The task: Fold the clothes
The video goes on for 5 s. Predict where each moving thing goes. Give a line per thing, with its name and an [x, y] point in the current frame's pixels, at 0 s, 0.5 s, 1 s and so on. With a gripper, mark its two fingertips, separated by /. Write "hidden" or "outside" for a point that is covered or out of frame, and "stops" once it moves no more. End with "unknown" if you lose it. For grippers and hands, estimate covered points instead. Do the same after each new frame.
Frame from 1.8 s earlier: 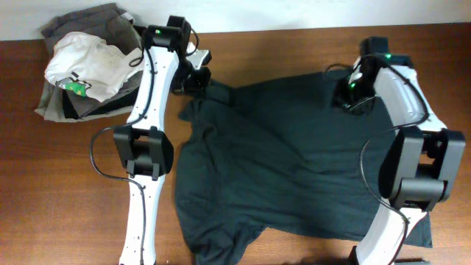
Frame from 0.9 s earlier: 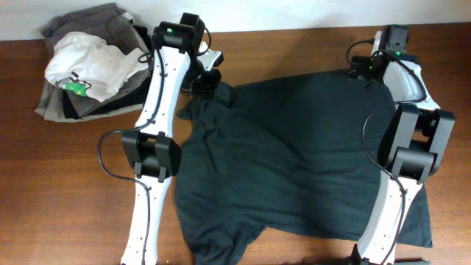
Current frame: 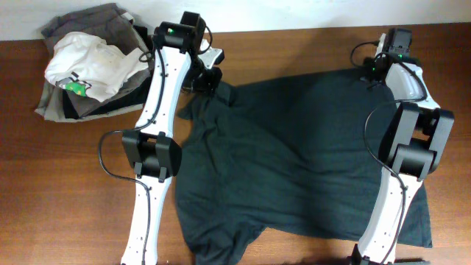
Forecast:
dark green T-shirt: [297, 161] [297, 161] [297, 161] [297, 161] [297, 160] [297, 160] [296, 160] [295, 164] [293, 172] [290, 177] [288, 180]
robot's left gripper: [214, 95]/[214, 95] [213, 94]/[213, 94] [213, 94]/[213, 94] [213, 93]/[213, 93] [213, 93]/[213, 93] [213, 93]/[213, 93] [206, 80]/[206, 80] [199, 95]/[199, 95] [187, 114]/[187, 114] [191, 137]/[193, 137] [176, 130]/[209, 133]
robot's right gripper: [370, 74]/[374, 74] [368, 72]/[391, 76] [372, 72]/[380, 74] [372, 72]/[387, 75] [370, 70]/[390, 74] [379, 75]/[379, 75] [395, 71]/[395, 71] [399, 92]/[400, 92] [424, 108]/[424, 108] [411, 130]/[411, 130] [392, 126]/[426, 146]

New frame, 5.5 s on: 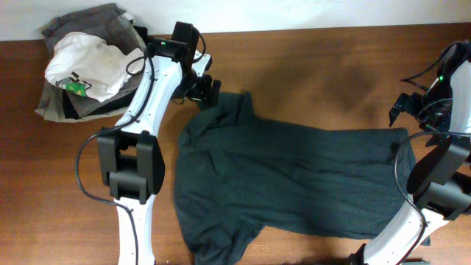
dark green T-shirt: [288, 180] [288, 180] [288, 180] [288, 182] [286, 185] [281, 187] [282, 187] [282, 186] [280, 173] [255, 159] [254, 159]
robot's left gripper: [186, 96]/[216, 101] [206, 108]/[223, 109] [215, 98]/[215, 98] [213, 109]/[213, 109] [182, 156]/[182, 156] [155, 167]/[181, 169] [191, 154]/[200, 156] [196, 167]/[201, 167] [194, 138]/[201, 138] [161, 121]/[182, 115] [148, 111]/[170, 107]
robot's right gripper: [392, 125]/[426, 145] [391, 126]/[426, 145] [379, 130]/[411, 146] [350, 131]/[378, 143] [359, 130]/[388, 142] [346, 156]/[373, 168] [350, 156]/[363, 161] [357, 159]/[358, 160] [371, 147]/[371, 147] [375, 122]/[375, 122] [359, 108]/[359, 108]

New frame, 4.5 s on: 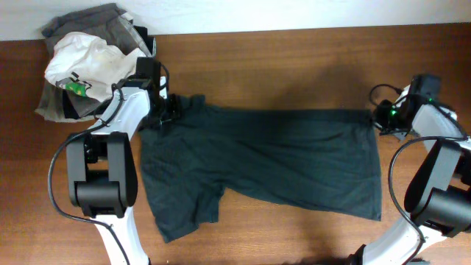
robot's left gripper: [161, 121]/[182, 115] [148, 111]/[170, 107] [159, 102]/[180, 104] [169, 104]/[169, 104] [176, 121]/[176, 121] [204, 152]/[207, 153] [178, 136]/[190, 137] [185, 140]/[208, 140] [194, 149]/[194, 149] [204, 163]/[212, 164] [187, 130]/[187, 130]
robot's right gripper: [375, 122]/[375, 122] [359, 108]/[359, 108] [313, 110]/[313, 110] [315, 118]/[315, 118] [316, 119]/[316, 119] [320, 119]/[320, 119] [319, 115]/[322, 115] stops

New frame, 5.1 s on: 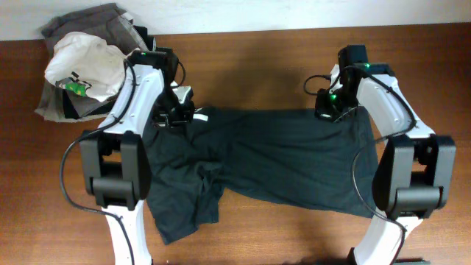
dark green T-shirt: [255, 160] [254, 160] [248, 159] [243, 158] stops
robot's left gripper: [186, 135]/[186, 135] [185, 147]/[185, 147] [172, 144]/[174, 144] [149, 114]/[182, 108] [109, 141]/[150, 132] [141, 211]/[174, 198] [133, 217]/[163, 202] [140, 239]/[166, 224] [156, 230]/[156, 230] stops
robot's right gripper: [321, 118]/[321, 118] [337, 131]/[337, 131] [344, 118]/[344, 118] [357, 90]/[367, 93] [324, 112]/[343, 114] [336, 135]/[367, 141] [324, 152]/[353, 157] [340, 148]/[372, 158] [333, 174]/[362, 188] [333, 198]/[354, 216] [335, 198]/[349, 215]

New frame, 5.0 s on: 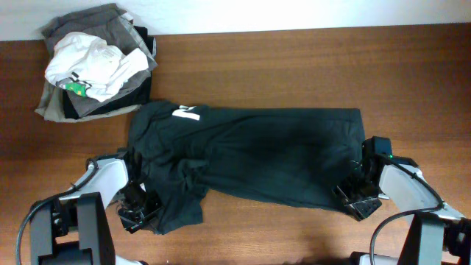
dark green T-shirt: [242, 158] [243, 153] [247, 142] [248, 134] stops
robot's left gripper: [156, 230]/[156, 230] [153, 220]/[153, 220] [150, 144]/[150, 144] [154, 120]/[154, 120] [145, 122]/[169, 109] [183, 152]/[205, 142] [170, 157]/[190, 145] [183, 145]/[183, 145] [172, 124]/[199, 108] [154, 135]/[183, 121] [154, 135]/[183, 121]
robot's right gripper: [335, 198]/[349, 215] [348, 200]/[348, 200] [353, 167]/[353, 167] [354, 133]/[355, 134] [341, 111]/[367, 130] [341, 96]/[369, 114] [339, 103]/[368, 120] [336, 107]/[365, 124] [336, 112]/[368, 126] [349, 125]/[381, 141] [361, 137]/[361, 137]

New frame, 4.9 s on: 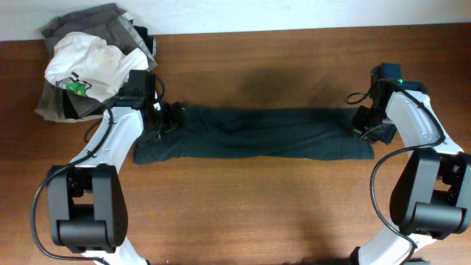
robot's right gripper: [364, 138]/[364, 139] [353, 130]/[353, 130] [356, 126]/[387, 138] [357, 129]/[390, 138] [347, 136]/[376, 143] [354, 138]/[354, 138] [361, 130]/[361, 130] [308, 131]/[323, 132] [330, 114]/[360, 119] [326, 134]/[350, 140] [333, 139]/[334, 139]

